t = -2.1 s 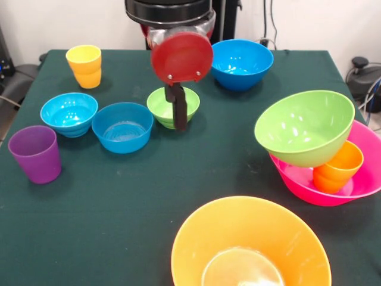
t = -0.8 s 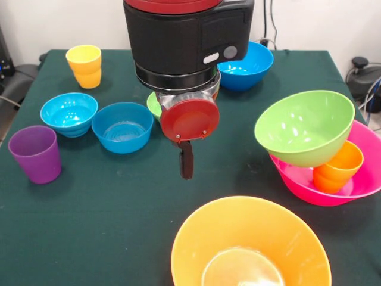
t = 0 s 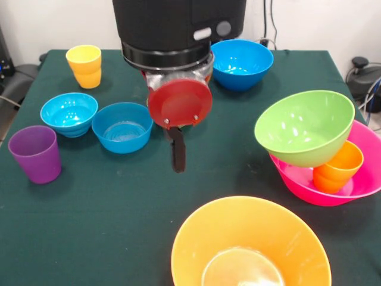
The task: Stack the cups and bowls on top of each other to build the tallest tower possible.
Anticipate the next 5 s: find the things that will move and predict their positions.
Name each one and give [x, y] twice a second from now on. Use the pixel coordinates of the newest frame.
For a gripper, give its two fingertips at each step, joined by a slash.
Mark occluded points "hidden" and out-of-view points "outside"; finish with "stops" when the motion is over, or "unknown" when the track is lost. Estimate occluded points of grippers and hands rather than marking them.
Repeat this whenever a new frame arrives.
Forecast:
gripper: [174, 168]/[168, 144] [178, 173]/[171, 148] [215, 195]/[204, 169] [220, 206]/[209, 178] [202, 206]/[188, 180] [208, 216]/[193, 191] [216, 230]/[201, 205] [215, 239]/[199, 214] [213, 246]/[198, 220] [214, 249]/[199, 224] [222, 234]/[206, 208]

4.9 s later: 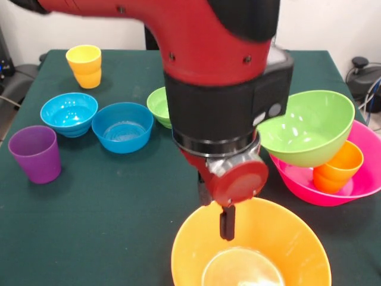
gripper: [222, 234]/[206, 208] [224, 223]/[206, 198] [212, 234]/[196, 210] [213, 234]/[198, 212] [215, 212]/[202, 191] [188, 194]/[177, 174] [186, 193]/[176, 173] [193, 186]/[182, 167] [203, 193]/[191, 174] [230, 199]/[214, 179] [225, 203]/[210, 183]

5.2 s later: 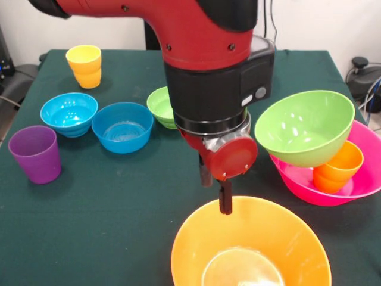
large orange bowl: [251, 257] [251, 257] [251, 257] [251, 257] [253, 258] [258, 259] [263, 260] stops
gripper: [222, 209]/[207, 188] [210, 224]/[197, 204] [194, 227]/[182, 206] [198, 230]/[185, 210] [205, 237]/[193, 217] [206, 244]/[194, 223] [209, 249]/[197, 228] [201, 240]/[190, 219] [163, 224]/[153, 205] [180, 213]/[169, 196] [226, 200]/[214, 187]

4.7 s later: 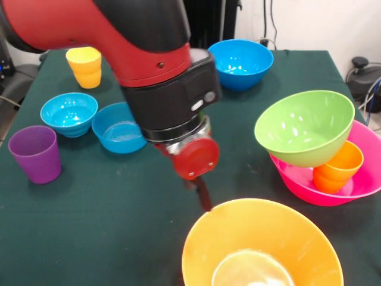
gripper: [202, 209]/[189, 193] [235, 197]/[222, 186] [255, 189]/[241, 178] [244, 185]/[229, 175] [248, 184]/[230, 173] [274, 174]/[255, 160] [262, 176]/[248, 160] [226, 176]/[215, 159] [239, 173]/[228, 156] [275, 193]/[264, 177] [270, 201]/[261, 185]

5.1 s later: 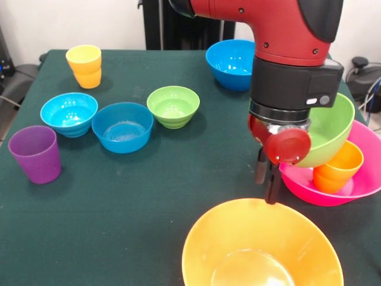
large orange bowl: [263, 260] [263, 260] [263, 260] [263, 260] [267, 257] [271, 255] [271, 254] [273, 250] [296, 237] [305, 230] [308, 228]
large green bowl: [305, 128] [305, 128] [305, 128] [309, 127] [313, 126] [313, 125] [312, 125] [313, 125] [320, 121] [315, 122] [314, 123]
orange cup: [338, 167] [338, 167] [338, 167] [342, 166] [349, 165] stops
gripper: [266, 200]/[258, 185] [259, 197]/[252, 181] [261, 211]/[255, 196] [267, 226]/[262, 211] [263, 225]/[260, 214] [257, 217]/[257, 217] [256, 216]/[256, 216] [258, 210]/[258, 210] [271, 191]/[271, 191] [276, 182]/[276, 182] [275, 182]/[275, 182]

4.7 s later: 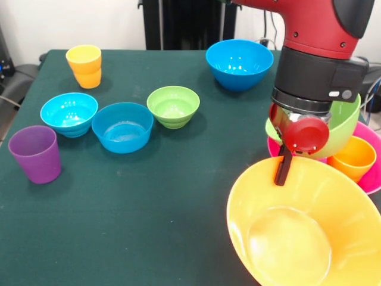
large orange bowl: [308, 229] [308, 228] [309, 202] [319, 179] [325, 165] [306, 156] [282, 147] [260, 147] [266, 131] [288, 124] [306, 120]
large green bowl: [314, 123] [314, 123] [314, 123] [314, 123] [314, 123] [314, 123] [314, 123] [316, 122] [333, 115] [342, 115] [346, 115]
orange cup: [349, 164] [349, 164] [349, 164] hidden hidden hidden [349, 164] [349, 164] [349, 161] [345, 158] [340, 153]
large pink bowl: [328, 160] [328, 160] [328, 160] hidden hidden hidden [328, 160] [328, 160] [328, 160] [326, 155] [321, 146]
gripper: [276, 182]/[276, 182] [274, 181]/[274, 181] [276, 155]/[276, 155] [288, 132]/[288, 132] [295, 119]/[295, 119] [285, 99]/[285, 99] [270, 107]/[270, 107] [263, 114]/[263, 114] [271, 101]/[271, 101] [294, 93]/[294, 93] [306, 90]/[306, 90]

